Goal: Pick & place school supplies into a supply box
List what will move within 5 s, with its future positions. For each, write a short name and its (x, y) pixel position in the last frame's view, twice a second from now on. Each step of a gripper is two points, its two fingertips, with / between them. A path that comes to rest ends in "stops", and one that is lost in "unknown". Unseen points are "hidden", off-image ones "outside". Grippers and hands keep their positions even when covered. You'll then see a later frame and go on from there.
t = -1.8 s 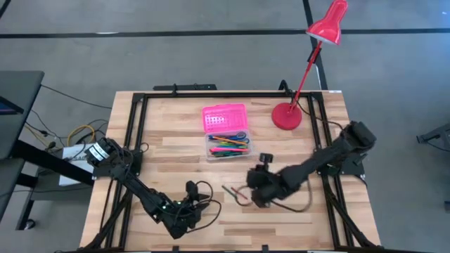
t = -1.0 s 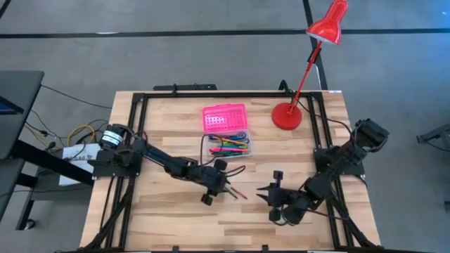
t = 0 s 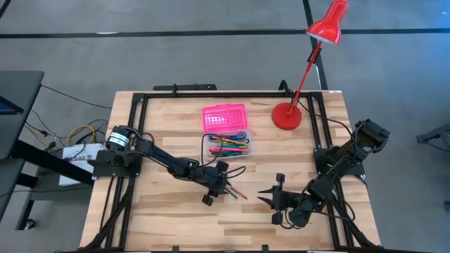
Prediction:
red crayon: (239, 193) (239, 193) (239, 193) (239, 193) (240, 192) (246, 183) (255, 173) (263, 163) (269, 155) (274, 149) (279, 144)
robot's left gripper: (232, 186)/(229, 193) (229, 186)/(226, 193) (226, 186)/(224, 192) (224, 186)/(222, 192) (222, 187)/(222, 190) (217, 190)/(217, 191) (210, 191)/(210, 192) (201, 188)/(201, 188) (208, 183)/(208, 183) (218, 156)/(218, 156) (217, 141)/(218, 144)
robot's right gripper: (258, 197)/(258, 193) (258, 197)/(258, 193) (257, 196)/(257, 193) (254, 190)/(254, 186) (253, 190)/(254, 186) (253, 191)/(254, 187) (255, 186)/(255, 182) stops

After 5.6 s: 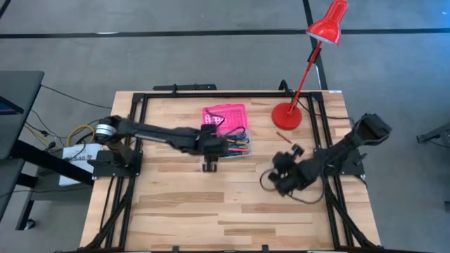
robot's left gripper: (218, 145)/(218, 153) (209, 162)/(208, 170) (197, 170)/(197, 179) (194, 173)/(195, 182) (194, 175)/(194, 184) (194, 176)/(194, 185) (182, 181)/(183, 190) (178, 182)/(180, 191) (177, 179)/(179, 188) (177, 178)/(179, 187) (176, 176)/(179, 185)
robot's right gripper: (274, 158)/(276, 156) (285, 136)/(288, 134) (286, 135)/(289, 133) (288, 137)/(291, 135) (287, 140)/(290, 139) (287, 148)/(287, 147) (286, 159)/(287, 159) (281, 169)/(282, 169) (275, 171)/(275, 171) (252, 161)/(252, 161) (234, 147)/(234, 146)

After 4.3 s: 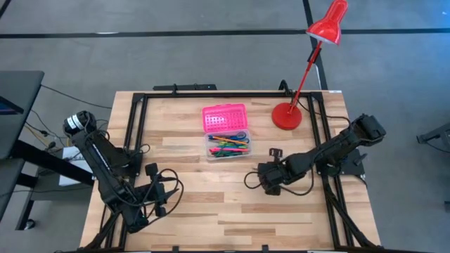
green crayon: (221, 151) (221, 151) (221, 151) (221, 151) (221, 151) (222, 152) (223, 161) (224, 175) (224, 184) (224, 188) (224, 188)
supply box with pink lid: (227, 131) (227, 131) (227, 131) (227, 131) (227, 131) (227, 133) (229, 141) (230, 155) (231, 164) (231, 167) (231, 167)
robot's left gripper: (177, 180)/(179, 188) (177, 177)/(179, 186) (176, 176)/(178, 185) (177, 174)/(179, 182) (177, 172)/(179, 181) (177, 172)/(179, 181) (176, 172)/(179, 180) (178, 168)/(181, 177) (186, 150)/(190, 157) (208, 138)/(210, 145) (219, 125)/(220, 132)
robot's right gripper: (265, 171)/(265, 171) (236, 148)/(236, 148) (234, 146)/(234, 145) (234, 147)/(235, 141) (228, 147)/(229, 143) (229, 153)/(230, 148) (229, 161)/(230, 156) (232, 183)/(231, 178) (233, 187)/(232, 182) (230, 194)/(230, 188) (236, 216)/(236, 210)

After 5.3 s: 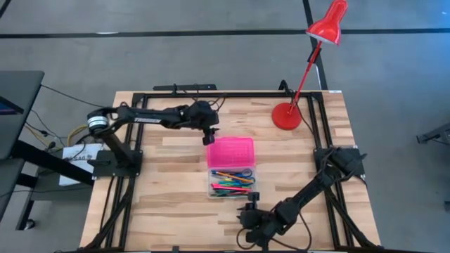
supply box with pink lid: (231, 167) (231, 167) (230, 166) (229, 166) (230, 166) (226, 160) (218, 148) (216, 144) (213, 139) (214, 144) (216, 152)
robot's left gripper: (218, 122)/(219, 129) (219, 124)/(220, 130) (216, 131)/(216, 137) (217, 135)/(217, 141) (220, 134)/(219, 140) (223, 143)/(222, 150) (222, 154)/(220, 161) (215, 137)/(215, 144) (210, 137)/(211, 144) (215, 150)/(216, 156) (213, 132)/(214, 140)
robot's right gripper: (237, 215)/(238, 209) (241, 209)/(242, 204) (242, 199)/(244, 194) (242, 198)/(244, 192) (243, 195)/(245, 190) (239, 191)/(242, 186) (236, 187)/(239, 182) stops

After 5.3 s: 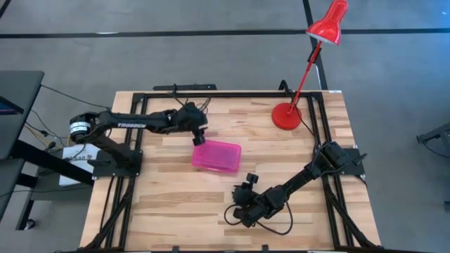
supply box with pink lid: (217, 156) (217, 156) (219, 162) (223, 170) (223, 174) (223, 174) (222, 174) (220, 173) (222, 172) stops
robot's left gripper: (206, 120)/(208, 127) (205, 127)/(207, 134) (206, 141)/(206, 147) (207, 160)/(206, 167) (208, 170)/(207, 177) (206, 173)/(205, 181) (206, 182)/(205, 189) (205, 181)/(204, 189) (209, 179)/(208, 187) stops
robot's right gripper: (232, 190)/(234, 185) (231, 187)/(233, 182) (235, 179)/(238, 174) (240, 175)/(243, 170) (240, 172)/(243, 168) (242, 173)/(245, 168) (241, 170)/(243, 166) (239, 165)/(242, 161) (244, 164)/(247, 160) stops

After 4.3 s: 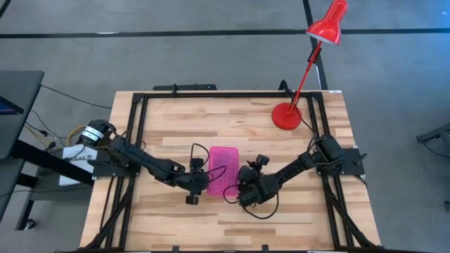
robot's left gripper: (209, 179)/(208, 187) (210, 179)/(209, 187) (209, 179)/(208, 187) (209, 179)/(208, 187) (208, 179)/(208, 187) (209, 179)/(208, 187) (209, 178)/(208, 186) (209, 178)/(208, 186) (203, 171)/(203, 179) (203, 162)/(204, 170) (199, 162)/(200, 171)
robot's right gripper: (244, 164)/(247, 160) (246, 162)/(249, 158) (246, 161)/(249, 157) (247, 162)/(251, 158) (245, 158)/(248, 154) (246, 157)/(249, 153) (246, 156)/(249, 152) (248, 159)/(250, 155) (256, 157)/(259, 154) (254, 169)/(257, 164) (262, 177)/(265, 171)

